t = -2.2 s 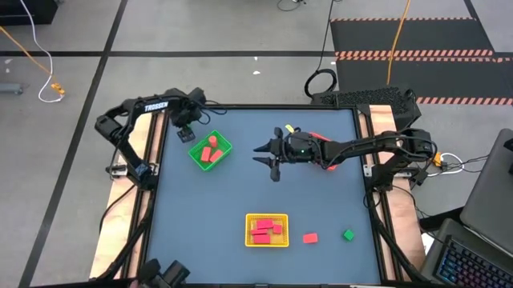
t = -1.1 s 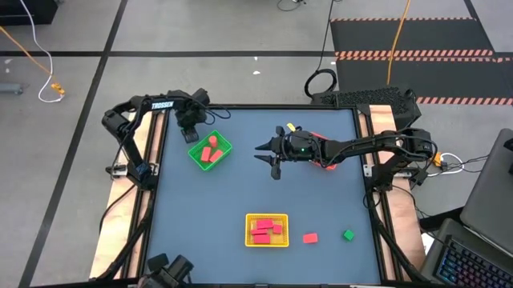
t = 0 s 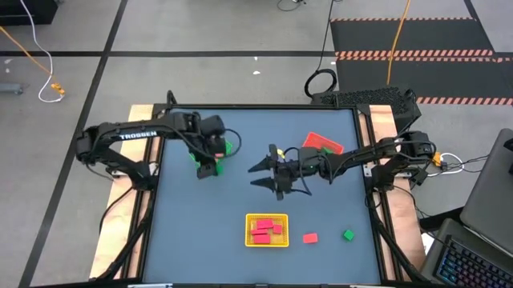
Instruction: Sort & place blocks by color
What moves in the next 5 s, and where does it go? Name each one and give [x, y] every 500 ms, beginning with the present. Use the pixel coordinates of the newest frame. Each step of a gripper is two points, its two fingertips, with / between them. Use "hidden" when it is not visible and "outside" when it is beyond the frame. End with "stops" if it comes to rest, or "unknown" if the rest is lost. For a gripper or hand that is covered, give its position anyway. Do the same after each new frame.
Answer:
small green block: [219, 169] [242, 177] [250, 179] [251, 179] [251, 179] [250, 178] [254, 178] [257, 179] [258, 170] [277, 159] [303, 150]
robot's left gripper: [216, 169]/[216, 174] [239, 175]/[239, 181] [249, 179]/[248, 185] [250, 178]/[249, 184] [249, 177]/[249, 184] [247, 177]/[247, 183] [251, 178]/[251, 185] [254, 176]/[254, 183] [248, 155]/[248, 164] [234, 128]/[239, 139] [252, 145]/[256, 156]
robot's right gripper: [250, 182]/[249, 170] [253, 193]/[250, 179] [253, 192]/[249, 179] [252, 189]/[249, 176] [249, 189]/[247, 176] [248, 183]/[247, 170] [249, 183]/[247, 169] [248, 180]/[248, 173] [250, 173]/[249, 169] [282, 142]/[283, 138] [312, 138]/[315, 135]

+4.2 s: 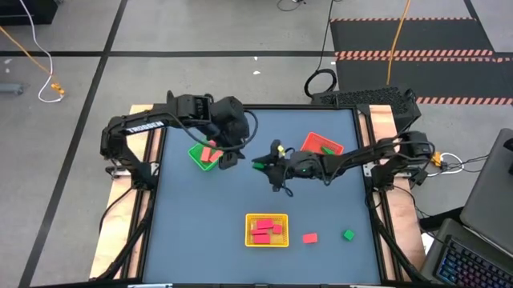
small green block: [259, 166] [285, 156] [312, 147] [323, 145] [323, 149] hidden hidden [325, 153] stops
robot's left gripper: [243, 146]/[244, 156] [240, 131]/[245, 142] [258, 147]/[262, 157] [260, 148]/[264, 158] [264, 147]/[268, 157] [275, 152]/[274, 163] [272, 161]/[272, 172] [270, 160]/[270, 170] [268, 161]/[268, 172] [266, 166]/[265, 177] [265, 166]/[265, 178]
robot's right gripper: [252, 165]/[252, 161] [296, 138]/[298, 135] [315, 140]/[319, 136] [319, 141]/[323, 138] [316, 139]/[325, 133] [303, 154]/[308, 146] [297, 184]/[299, 174] [297, 216]/[298, 204] [309, 244]/[309, 232] stops

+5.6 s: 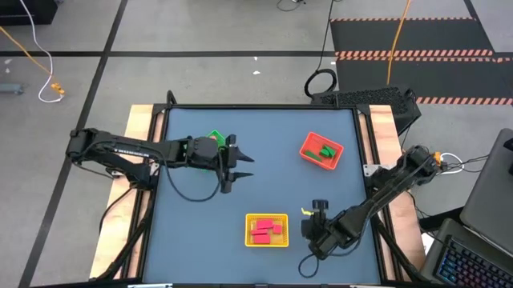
red rectangular block: hidden [278, 193] [270, 184] [268, 181] [268, 180] [266, 179] [249, 162] [231, 146] hidden hidden hidden
robot's left gripper: [254, 161]/[253, 174] [262, 174]/[259, 185] [263, 174]/[261, 187] [264, 175]/[263, 188] [264, 175]/[263, 188] [264, 176]/[264, 184] [254, 161]/[254, 169] [213, 138]/[217, 143] [210, 136]/[214, 141] [211, 134]/[220, 147] [253, 153]/[256, 167]
robot's right gripper: [309, 229]/[309, 222] [282, 197]/[283, 189] [269, 186]/[271, 179] [269, 183]/[270, 176] [268, 182]/[270, 175] [267, 183]/[269, 175] [268, 181]/[272, 168] [270, 181]/[274, 168] [267, 187]/[271, 173] [268, 187]/[272, 173] [282, 193]/[286, 181]

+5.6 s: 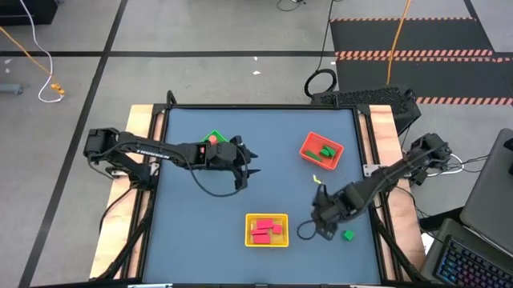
green cube: [348, 235] hidden hidden hidden hidden hidden hidden hidden hidden hidden [313, 145]
robot's left gripper: [258, 157]/[260, 170] [258, 157]/[260, 170] [258, 157]/[260, 170] [258, 157]/[260, 170] [258, 157]/[260, 170] [259, 157]/[261, 169] [258, 160]/[260, 173] [252, 165]/[254, 177] [248, 157]/[250, 170] [218, 149]/[221, 161] [210, 159]/[210, 167]
robot's right gripper: [327, 224]/[334, 214] [343, 234]/[351, 224] [345, 237]/[352, 228] [348, 241]/[355, 231] [348, 238]/[351, 233] [324, 199]/[327, 194] [316, 155]/[321, 150] [313, 149]/[321, 142] [304, 150]/[312, 139] [287, 173]/[288, 160] [301, 167]/[301, 166]

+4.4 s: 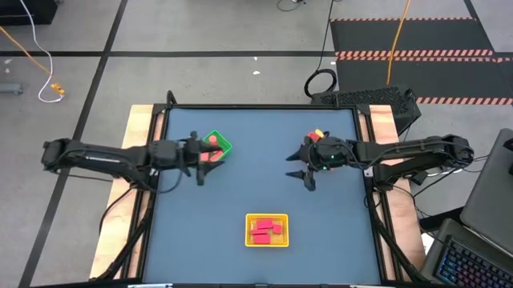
robot's left gripper: [223, 149]/[226, 162] [210, 154]/[210, 165] [208, 168]/[208, 168] [206, 166]/[206, 166] [199, 165]/[199, 165] [200, 167]/[200, 168] stops
robot's right gripper: [286, 172]/[286, 159] [298, 168]/[298, 163] [312, 170]/[312, 170] [318, 171]/[318, 171] [321, 176]/[321, 176] [322, 180]/[322, 180] [320, 173]/[320, 173] [318, 175]/[318, 175] stops

